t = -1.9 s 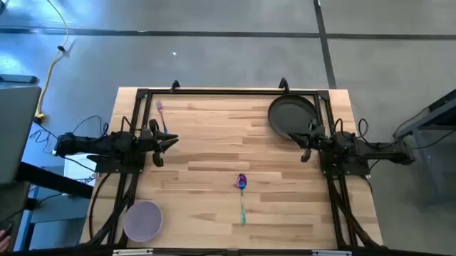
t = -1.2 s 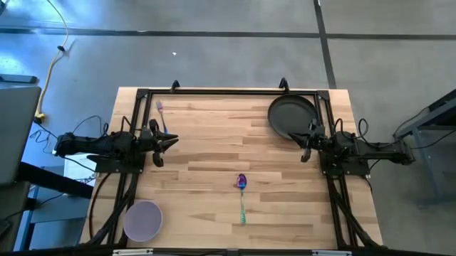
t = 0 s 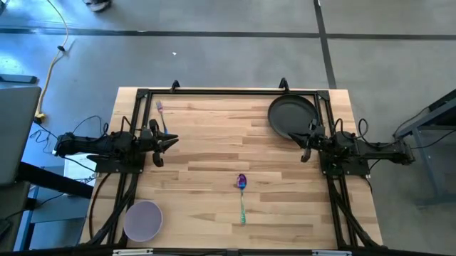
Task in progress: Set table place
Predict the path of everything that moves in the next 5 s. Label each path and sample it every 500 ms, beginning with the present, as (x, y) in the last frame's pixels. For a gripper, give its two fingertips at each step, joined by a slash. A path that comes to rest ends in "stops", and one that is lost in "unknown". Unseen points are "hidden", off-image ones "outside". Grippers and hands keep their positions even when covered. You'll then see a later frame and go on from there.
robot's right gripper: (288, 133)/(288, 133) (288, 133)/(288, 133) (288, 133)/(288, 133) (288, 132)/(288, 132) (289, 130)/(289, 130) (292, 125)/(292, 125) (292, 124)/(292, 124) (292, 124)/(292, 124) (294, 121)/(294, 121) (284, 122)/(284, 122) (275, 128)/(275, 127)

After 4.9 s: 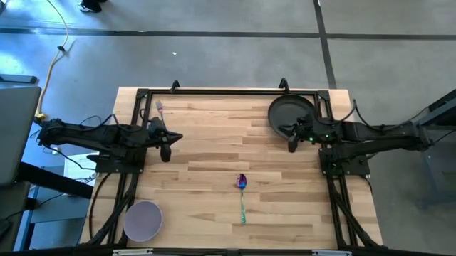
black round plate: (293, 117) (293, 117) (293, 117) (293, 117) (293, 117) (293, 117) (291, 115) (274, 108) (245, 108) (227, 126) (232, 128)
robot's left gripper: (183, 136)/(183, 136) (184, 137)/(184, 137) (188, 135)/(188, 135) (190, 136)/(190, 136) stops
robot's right gripper: (277, 128)/(277, 127) (274, 131)/(276, 128) (282, 134)/(285, 132) (273, 132)/(275, 131) (271, 132)/(274, 130) (272, 130)/(274, 128) (272, 129)/(273, 129) (262, 125)/(262, 125) (244, 131)/(244, 131) (245, 145)/(245, 145) (248, 148)/(248, 148)

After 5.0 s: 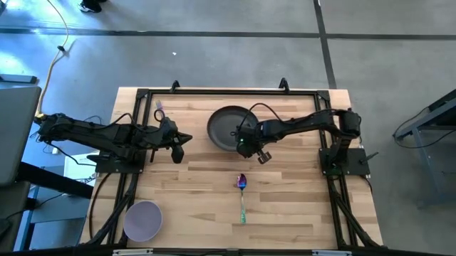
robot's left gripper: (193, 137)/(193, 137) (193, 137)/(193, 137) (192, 137)/(192, 137) (192, 137)/(192, 137) (170, 152)/(170, 152) (145, 185)/(145, 185) (143, 192)/(143, 192) (144, 189)/(144, 193) (147, 189)/(148, 192) (149, 194)/(149, 198) (147, 200)/(146, 204)
robot's right gripper: (248, 148)/(248, 148) (248, 149)/(248, 148) (245, 149)/(242, 145) (244, 144)/(242, 139) (242, 139)/(240, 134) (232, 145)/(232, 144) (224, 142)/(224, 142) stops

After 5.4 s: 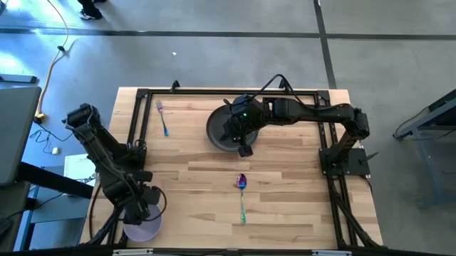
lavender bowl: (143, 221) (143, 221) (143, 221) (143, 221) (147, 224) (153, 217) (177, 190) (204, 157) (223, 135) (231, 130) (233, 128)
robot's left gripper: (146, 199)/(145, 203) (149, 202)/(148, 206) (149, 201)/(148, 205) (152, 201)/(152, 205) (152, 206)/(152, 206) (155, 204)/(155, 204) (168, 171)/(168, 171) (197, 140)/(197, 140) (219, 121)/(219, 121) (226, 119)/(226, 119) (225, 114)/(225, 114)
robot's right gripper: (221, 140)/(221, 140) (220, 140)/(220, 140) (220, 140)/(220, 140) (219, 140)/(219, 140) (219, 137)/(219, 137) (221, 136)/(221, 136) (237, 126)/(237, 126) (246, 121)/(246, 121) (247, 122)/(247, 122) (248, 113)/(248, 113) (246, 112)/(246, 112)

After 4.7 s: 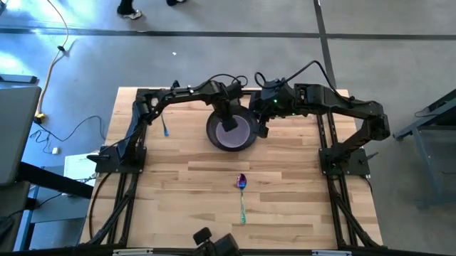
robot's left gripper: (227, 120)/(227, 120) (225, 113)/(225, 113) (225, 113)/(226, 115) (226, 110)/(227, 113) (218, 91)/(220, 94) (192, 86)/(196, 88) (166, 101)/(170, 102) (165, 111)/(168, 111) (172, 107)/(175, 107) (172, 104)/(175, 104) (164, 113)/(168, 114)

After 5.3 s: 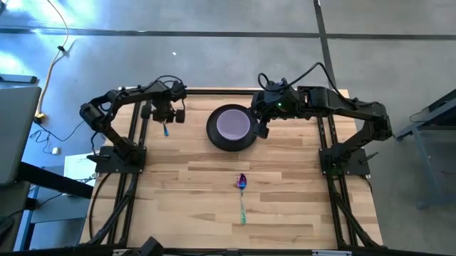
iridescent metal fork: (162, 118) (162, 118) (162, 118) (162, 118) (161, 118) (160, 117) (163, 125) (167, 136) (170, 146) (180, 161) (183, 163)
robot's left gripper: (162, 122)/(166, 123) (165, 128)/(168, 128) (163, 128)/(167, 128) (163, 128)/(167, 128) (162, 125)/(165, 125) (161, 127)/(165, 127) (163, 128)/(164, 127) (164, 134)/(164, 134) (169, 153)/(170, 153) (179, 169)/(179, 169) (182, 171)/(183, 171)

